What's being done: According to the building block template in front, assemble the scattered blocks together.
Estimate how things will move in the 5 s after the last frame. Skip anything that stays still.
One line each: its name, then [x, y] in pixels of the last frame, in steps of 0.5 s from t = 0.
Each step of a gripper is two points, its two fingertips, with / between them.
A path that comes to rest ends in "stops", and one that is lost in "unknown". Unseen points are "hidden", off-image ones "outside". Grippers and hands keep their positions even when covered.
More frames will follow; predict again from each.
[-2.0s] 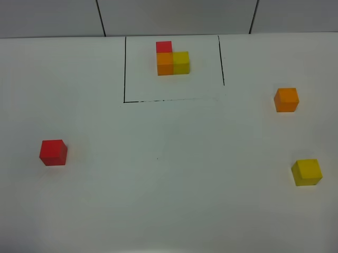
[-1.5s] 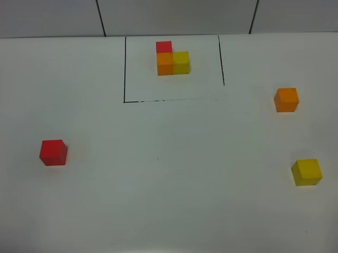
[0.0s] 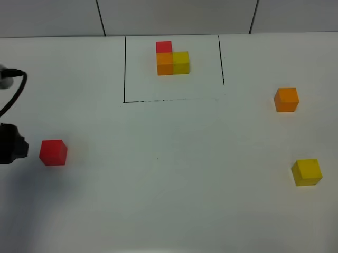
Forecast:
red cube: [53, 152] [53, 152] [53, 152] [53, 152] [53, 152] [53, 152] [92, 130] [151, 114] [173, 116] [176, 121] [176, 121]
left gripper: [22, 157]/[0, 161] [40, 154]/[7, 157] [55, 153]/[14, 154] [63, 152]/[23, 153] [68, 153]/[33, 154] [65, 158]/[40, 156] [103, 138]/[81, 130] [156, 127]/[148, 112] [175, 132]/[172, 113] [177, 138]/[176, 118] [176, 139]/[176, 117]

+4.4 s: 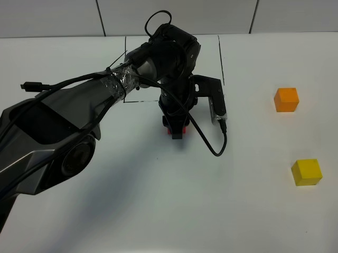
left gripper: [177, 138]/[176, 118] [176, 139]/[176, 118] [177, 141]/[176, 111] [194, 115]/[182, 96] [174, 85]/[163, 70] [109, 71]/[86, 53] [47, 65]/[20, 53] [22, 69]/[0, 61] outside outside outside

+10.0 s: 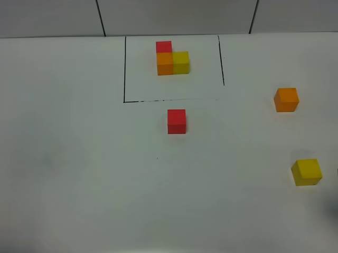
orange cube: [286, 100] [286, 100] [286, 100] [286, 100] [286, 100] [286, 100] [286, 100] [286, 100] [288, 99] [290, 100] [271, 110]
right gripper: outside [330, 164]/[337, 160] [321, 144]/[337, 138] [309, 132]/[337, 126] [299, 123]/[329, 115] [288, 114]/[320, 104] [281, 102]/[317, 94] [276, 98]/[316, 94] [276, 101]/[310, 97] [282, 105]/[304, 100] [261, 114]/[284, 108]

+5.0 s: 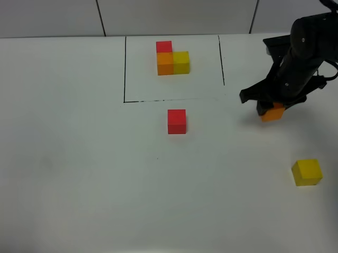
orange cube: [271, 110] [223, 140] [199, 149] [184, 146] [178, 142] [177, 140] [177, 138] [176, 136] stops
right gripper: [261, 114]/[284, 108] [212, 145]/[236, 143] [187, 155]/[210, 154] [171, 152]/[196, 150] [165, 149]/[190, 147] [165, 147]/[189, 145] [164, 144]/[188, 143] [164, 143]/[188, 141] [158, 143]/[194, 140] [149, 140]/[207, 132] [172, 136]/[232, 125]

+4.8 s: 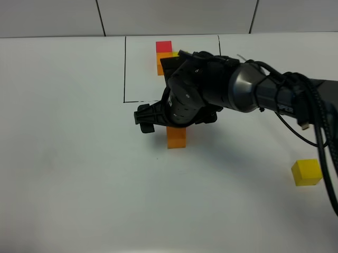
yellow cube: [307, 172] [307, 172] [307, 172] [307, 172] [307, 172] hidden [255, 138] [224, 133] [210, 134] [200, 134] [197, 135]
right gripper: [148, 132]/[211, 122] [208, 142]/[263, 128] [271, 167]/[321, 158] [291, 182]/[335, 177] [293, 185]/[332, 181] [300, 180]/[325, 174] [267, 158]/[274, 141] [228, 145]/[228, 126] [215, 148]/[215, 128] [205, 148]/[205, 128] [201, 149]/[202, 129]

